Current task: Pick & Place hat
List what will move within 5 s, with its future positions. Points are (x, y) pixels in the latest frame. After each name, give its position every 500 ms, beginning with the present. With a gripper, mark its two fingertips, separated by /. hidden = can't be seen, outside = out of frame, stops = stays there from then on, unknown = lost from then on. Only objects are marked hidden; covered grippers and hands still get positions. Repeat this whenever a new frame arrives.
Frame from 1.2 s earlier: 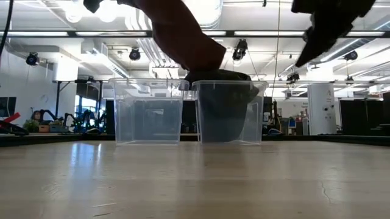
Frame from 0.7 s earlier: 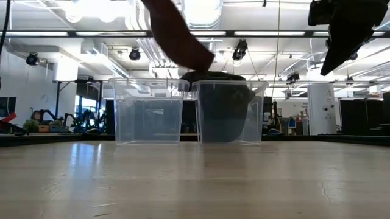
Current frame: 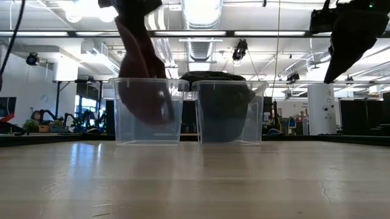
dark red hat: (144, 82) (152, 105) (147, 112) stops
robot's left gripper: (143, 33)/(143, 33) (165, 75)/(165, 75) (152, 68)/(156, 70) (144, 15)/(151, 11) outside (99, 13)/outside (91, 26)/(87, 14) (91, 29)/(88, 15) (92, 42)/(88, 33) (97, 40)/(90, 32) (97, 57)/(91, 45)
robot's right gripper: (322, 91)/(321, 92) (323, 90)/(323, 92) (323, 91)/(323, 92) (312, 68)/(310, 71) outside/(284, 1) outside/(305, 11) (318, 9)/(310, 25) (311, 64)/(305, 73) (309, 69)/(303, 78) stops

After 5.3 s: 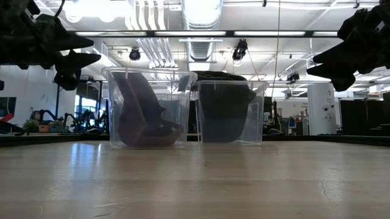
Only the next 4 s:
robot's right gripper: (309, 72)/(303, 81) (308, 73)/(303, 81) (336, 52)/(318, 59) (331, 55)/(315, 62) stops

